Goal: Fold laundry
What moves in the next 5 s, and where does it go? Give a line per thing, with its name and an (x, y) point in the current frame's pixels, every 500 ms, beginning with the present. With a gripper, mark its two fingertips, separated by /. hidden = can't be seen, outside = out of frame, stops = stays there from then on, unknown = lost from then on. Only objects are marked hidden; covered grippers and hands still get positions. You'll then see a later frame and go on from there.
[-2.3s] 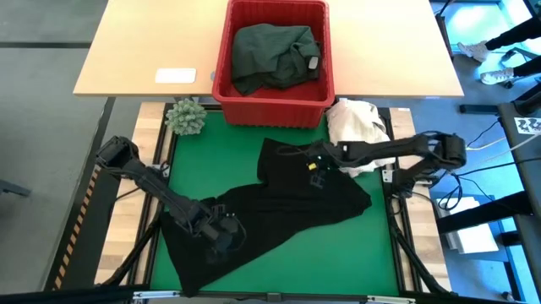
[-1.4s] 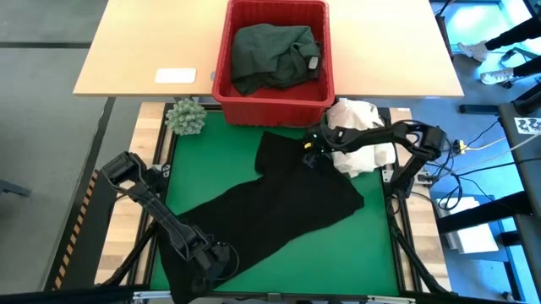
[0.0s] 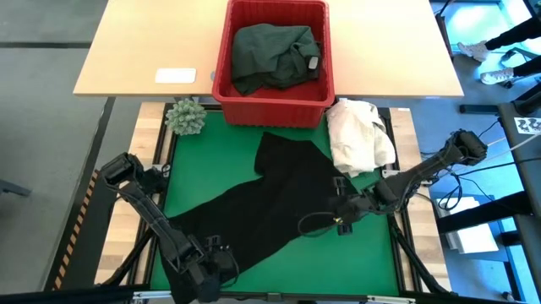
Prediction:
left gripper: (206, 264)/(216, 270) (242, 230)/(253, 231) (253, 171)/(264, 167) (258, 165)/(267, 161) (263, 164)/(266, 163) (268, 168)/(271, 168) (274, 174)/(276, 174) (270, 186)/(272, 186) (267, 188)/(270, 188) (265, 190)/(268, 190) (259, 204)/(261, 204)
right gripper: (332, 203)/(334, 214) (329, 191)/(330, 203) (328, 193)/(329, 205) (327, 194)/(328, 206) (326, 195)/(327, 207) (323, 185)/(323, 197) (319, 173)/(319, 184) (319, 165)/(318, 176) (321, 172)/(320, 179) (323, 179)/(322, 183) (328, 185)/(328, 189)

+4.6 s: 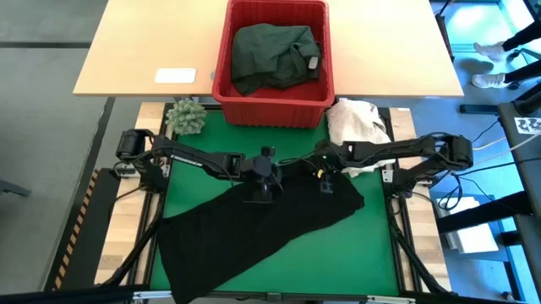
black t-shirt: (254, 222) (254, 224) (253, 225) (253, 225) (253, 225) (253, 225) (253, 225) (252, 225) (247, 226) (239, 227) (240, 221)
left gripper: (265, 190)/(267, 190) (257, 207)/(260, 208) (251, 215)/(254, 215) (247, 214)/(259, 216) (238, 227)/(249, 231) (234, 231)/(245, 236) (230, 237)/(239, 241) (229, 239)/(234, 242) (227, 246)/(231, 247) (225, 255)/(228, 257) (235, 239)/(238, 240)
right gripper: (323, 180)/(323, 183) (330, 187)/(330, 190) (332, 193)/(332, 197) (326, 176)/(326, 186) (338, 182)/(338, 187) (336, 174)/(336, 184) (343, 195)/(344, 205) (346, 204)/(347, 210) (339, 199)/(339, 202) (325, 186)/(325, 189) (323, 174)/(322, 177)

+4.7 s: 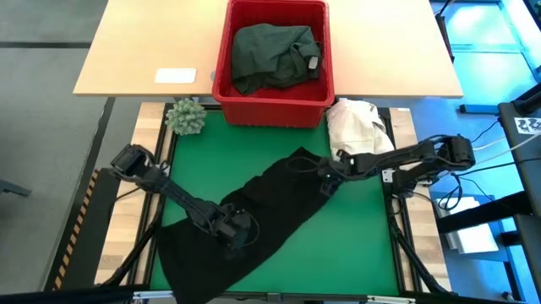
black t-shirt: (238, 225) (240, 219) (241, 212) (240, 210) (240, 210) (240, 216) stops
left gripper: (231, 250)/(234, 252) (238, 231)/(241, 233) (238, 216)/(242, 217) (232, 211)/(241, 215) (217, 216)/(227, 221) (211, 233)/(217, 237) (213, 242)/(218, 244) (215, 237)/(222, 240) (202, 250)/(212, 255) (191, 270)/(201, 273) (189, 269)/(200, 272)
right gripper: (323, 180)/(322, 183) (322, 169)/(322, 173) (322, 165)/(321, 168) (320, 164)/(317, 172) (323, 173)/(321, 181) (319, 169)/(318, 175) (316, 164)/(315, 168) (316, 166)/(314, 173) (310, 184)/(310, 195) (304, 214)/(306, 226) (297, 222)/(299, 234)

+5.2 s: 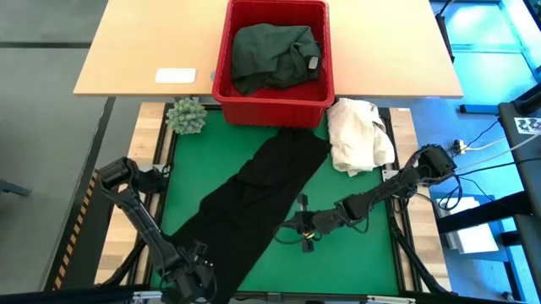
black t-shirt: (243, 217) (243, 217) (244, 216) (248, 213) (258, 203) (265, 194) stops
left gripper: (189, 266)/(200, 269) (188, 270)/(193, 273) (198, 269)/(201, 271) (209, 264)/(211, 266) (226, 243)/(228, 245) (239, 225)/(241, 227) (237, 220)/(240, 222) (235, 221)/(238, 223) (227, 228)/(230, 230) (218, 231)/(222, 235) (210, 222)/(214, 230)
right gripper: (292, 220)/(295, 232) (293, 221)/(296, 233) (293, 221)/(296, 233) (291, 223)/(294, 235) (279, 232)/(282, 244) (267, 240)/(272, 251) (263, 240)/(265, 248) (264, 233)/(264, 236) (263, 226)/(263, 230) stops

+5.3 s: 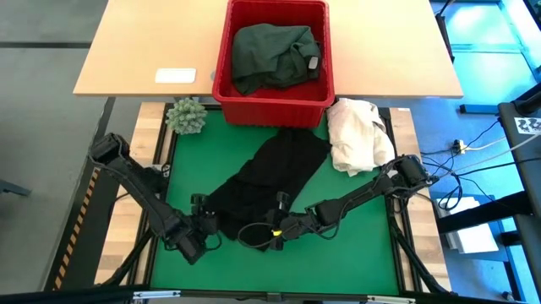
left gripper: (208, 216)/(212, 225) (210, 213)/(216, 220) (212, 213)/(216, 216) (212, 216)/(215, 218) (211, 230)/(213, 232) (210, 232)/(214, 238) (209, 230)/(214, 237) (209, 228)/(214, 235) (208, 226)/(215, 234) (216, 226)/(221, 231) (221, 237)/(223, 240)

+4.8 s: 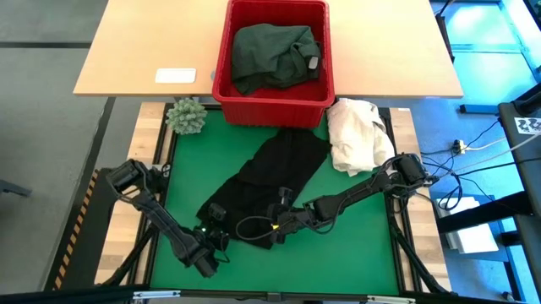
black t-shirt: (263, 192) (267, 208) (271, 217) (273, 213) (274, 206) (275, 196) (276, 186) (277, 181) (278, 179) stops
left gripper: (221, 226)/(224, 229) (221, 253)/(222, 256) (224, 265)/(225, 268) (234, 255)/(235, 258) (239, 228)/(240, 231) (242, 190)/(242, 193) (250, 156)/(251, 158) (260, 142)/(261, 144) (262, 138)/(263, 144) (258, 135)/(260, 145) (259, 181)/(256, 192)
right gripper: (264, 220)/(264, 224) (282, 253)/(282, 256) (294, 268)/(294, 272) (296, 259)/(297, 263) (303, 235)/(303, 238) (311, 200)/(311, 204) (317, 168)/(317, 172) (319, 153)/(318, 157) (321, 149)/(319, 154) (325, 144)/(322, 154) (326, 146)/(322, 156)

